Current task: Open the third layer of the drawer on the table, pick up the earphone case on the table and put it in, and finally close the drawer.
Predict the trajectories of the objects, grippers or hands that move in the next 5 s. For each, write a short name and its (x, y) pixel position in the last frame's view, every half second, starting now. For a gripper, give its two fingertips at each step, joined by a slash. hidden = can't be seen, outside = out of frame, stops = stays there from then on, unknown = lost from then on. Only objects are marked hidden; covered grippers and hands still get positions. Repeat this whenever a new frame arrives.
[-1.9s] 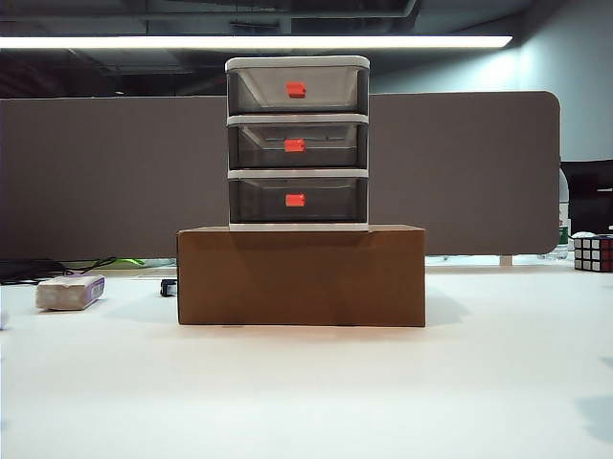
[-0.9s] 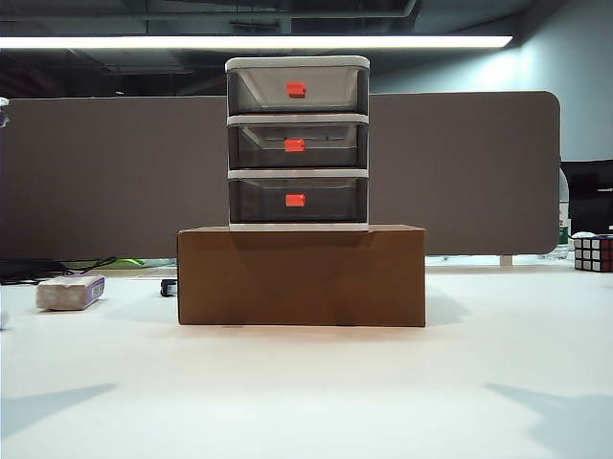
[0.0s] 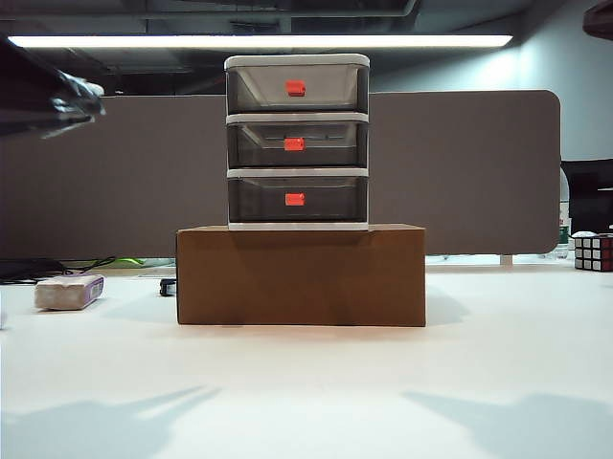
translucent drawer with red handle: (298, 200) (298, 200) (298, 200) (298, 200) (298, 200) (297, 199) (296, 199) (297, 199) (298, 199) (301, 198) (313, 198)
robot's left gripper: (86, 110)/(94, 103) (221, 190)/(252, 181) (290, 187)/(322, 179) (273, 212)/(305, 211) (280, 203)/(311, 201) (275, 207)/(306, 205) (284, 207)/(313, 205) (292, 207)/(302, 206) (296, 206)/(300, 206) (299, 206)/(302, 206) (324, 210)/(328, 210)
robot's right gripper: (585, 25)/(585, 25) (519, 60)/(519, 60) (452, 83)/(452, 83) (363, 147)/(363, 147) (359, 150)/(359, 150) (359, 150)/(359, 150) (360, 151)/(360, 151) (360, 151)/(360, 151) (347, 124)/(347, 124) (328, 131)/(328, 131) (329, 133)/(329, 133)

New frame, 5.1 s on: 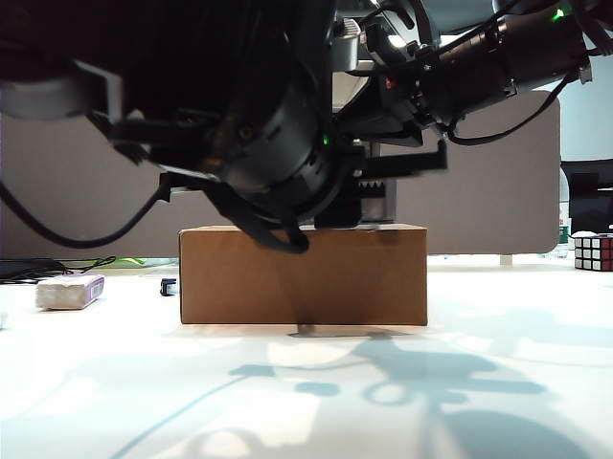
white earphone case: (1, 319) (1, 319) (1, 319) (1, 319) (1, 319) (1, 319) (1, 319) hidden hidden hidden (8, 265)
robot's left gripper: (326, 212)/(331, 212) (310, 224)/(317, 224) (127, 108)/(150, 110) outside/(20, 189) outside outside/(15, 313) outside outside/(12, 339) outside/(6, 340) outside/(2, 337) outside/(27, 264)
robot's right gripper: (329, 133)/(329, 133) (329, 134)/(329, 134) (329, 139)/(329, 139) (328, 144)/(328, 144) (327, 148)/(327, 148) (330, 162)/(330, 162) stops

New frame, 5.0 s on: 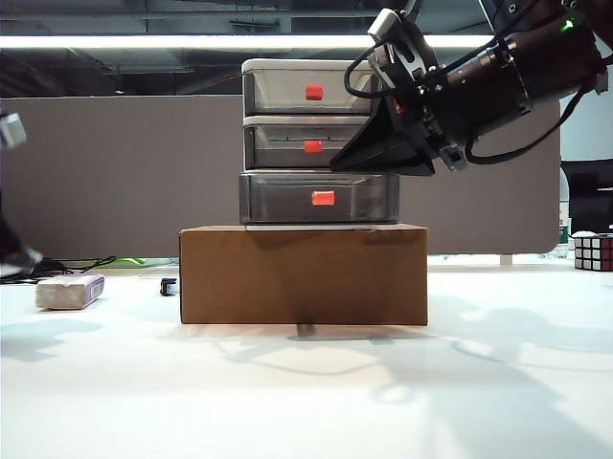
white earphone case: (5, 269) (73, 184) (196, 86) (258, 107) (274, 127) (278, 147) (297, 158) (315, 195) stops
robot's left gripper: outside/(26, 268) (90, 183)/(114, 183) (205, 86)/(229, 82) (267, 108)/(295, 101) (284, 129)/(318, 124) (283, 150)/(319, 145) (293, 150)/(330, 146) (287, 151)/(338, 145) (274, 98)/(298, 78) (295, 186)/(297, 186) (284, 184)/(286, 184)
robot's right gripper: (331, 167)/(331, 167) (331, 167)/(331, 167) (331, 159)/(331, 159) (337, 122)/(337, 122) (345, 92)/(345, 92) (346, 96)/(346, 96) (346, 96)/(346, 96) (344, 94)/(344, 94) (342, 87)/(342, 87) (330, 19)/(330, 19) (314, 65)/(314, 65)

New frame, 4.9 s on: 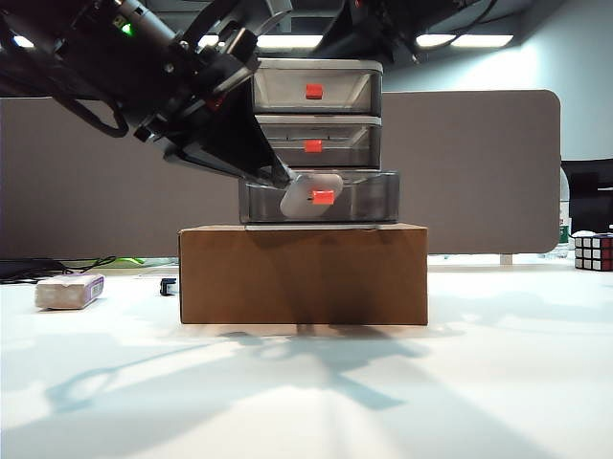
robot's left gripper: (286, 186)/(288, 186) (285, 208)/(287, 208) (290, 195)/(292, 195) (298, 172)/(300, 172) (211, 64)/(213, 65) (29, 12)/(31, 11) (7, 73)/(9, 72) (5, 118)/(8, 117) outside outside outside
robot's right gripper: (311, 55)/(311, 55) (318, 73)/(318, 73) (319, 75)/(319, 75) (325, 71)/(325, 71) outside outside (611, 53)/(611, 53) (594, 155)/(594, 155) outside outside outside

